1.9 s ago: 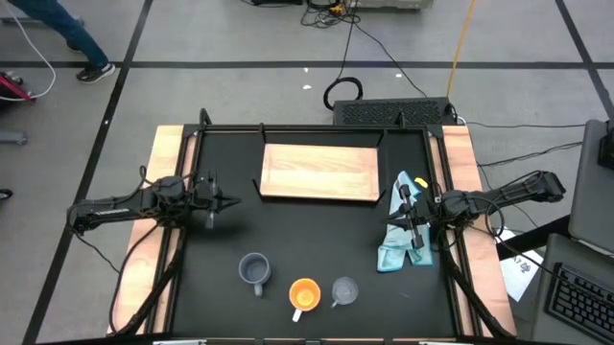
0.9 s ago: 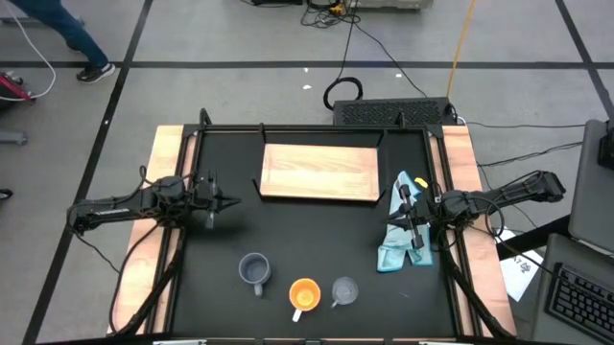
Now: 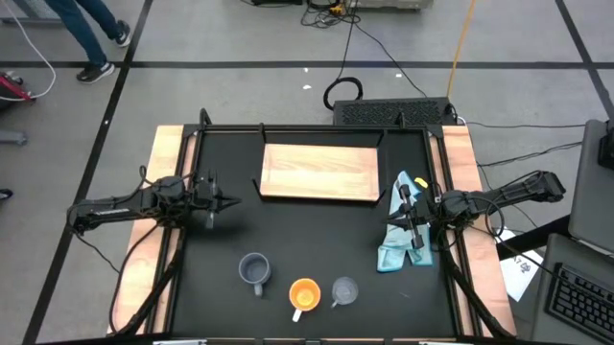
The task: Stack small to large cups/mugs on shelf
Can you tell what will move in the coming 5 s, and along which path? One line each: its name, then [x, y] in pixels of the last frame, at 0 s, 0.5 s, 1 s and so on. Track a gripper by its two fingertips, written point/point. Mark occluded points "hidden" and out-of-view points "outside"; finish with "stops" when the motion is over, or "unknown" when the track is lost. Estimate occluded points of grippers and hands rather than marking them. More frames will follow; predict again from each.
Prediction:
right gripper: [381, 219]/[381, 221] [381, 219]/[381, 221] [381, 219]/[381, 221] [381, 219]/[381, 221] [381, 219]/[381, 221] [381, 219]/[381, 221] [385, 217]/[387, 228] [384, 213]/[387, 234] [367, 224]/[375, 247] [350, 239]/[361, 262] [342, 257]/[357, 278]

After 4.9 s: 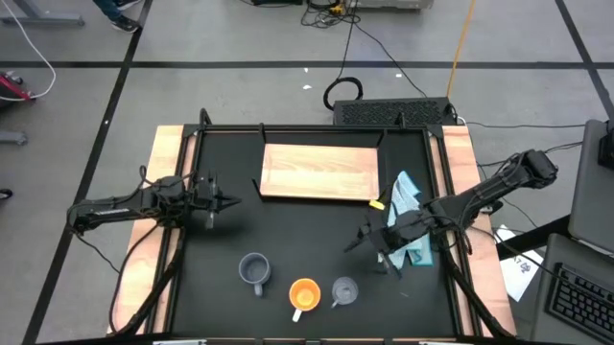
right gripper: [343, 252]/[357, 274] [339, 267]/[352, 286] [334, 281]/[346, 296] [335, 276]/[347, 294] [337, 272]/[347, 291] [338, 274]/[347, 292] [337, 276]/[346, 293] stops

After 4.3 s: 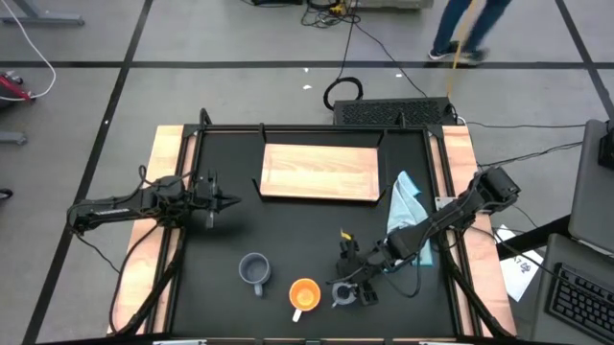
clear plastic cup: [344, 291] [344, 291] [344, 291] [345, 292] [347, 293] [346, 289] [339, 279] [332, 265] [335, 241] [334, 225] [332, 217]
right gripper: [336, 279]/[344, 294] [336, 279]/[344, 294] [336, 280]/[344, 294] [338, 282]/[344, 294] [342, 286]/[344, 292] [340, 283]/[343, 288] [333, 274]/[336, 279] [326, 260]/[329, 265] [331, 236]/[333, 241] [331, 219]/[333, 225] [329, 211]/[331, 217]

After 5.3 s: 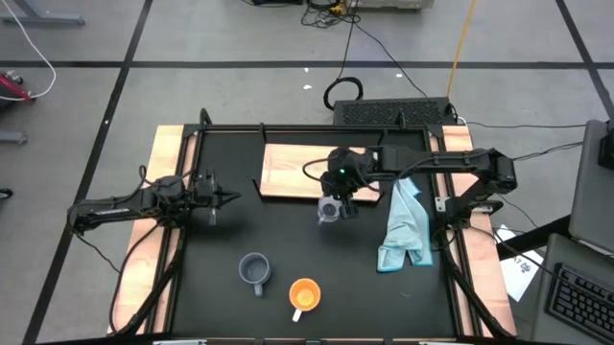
clear plastic cup: [329, 208] [319, 191] [309, 178] [306, 177] [307, 178] [305, 179] [301, 181] stops
right gripper: [327, 202]/[329, 208] [318, 184]/[319, 190] [309, 170]/[310, 176] [306, 169]/[307, 175] [306, 170]/[307, 176] [304, 172]/[305, 178] [300, 175]/[301, 180] [298, 175]/[299, 181] stops

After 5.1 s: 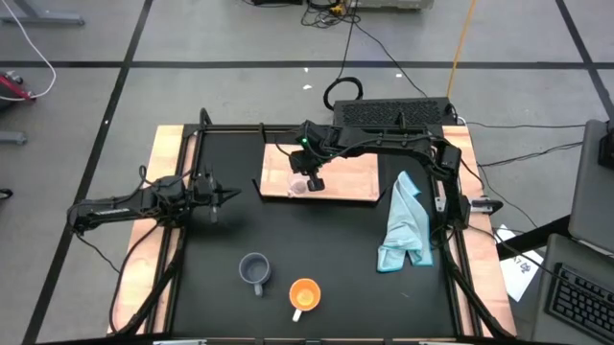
right gripper: [297, 179]/[299, 185] [297, 180]/[300, 185] [297, 178]/[300, 183] [297, 178]/[301, 182] [298, 178]/[302, 182] [298, 177]/[303, 182] [295, 173]/[309, 183] [294, 171]/[311, 183] [294, 169]/[311, 181] [296, 163]/[312, 177] [318, 167]/[323, 174]

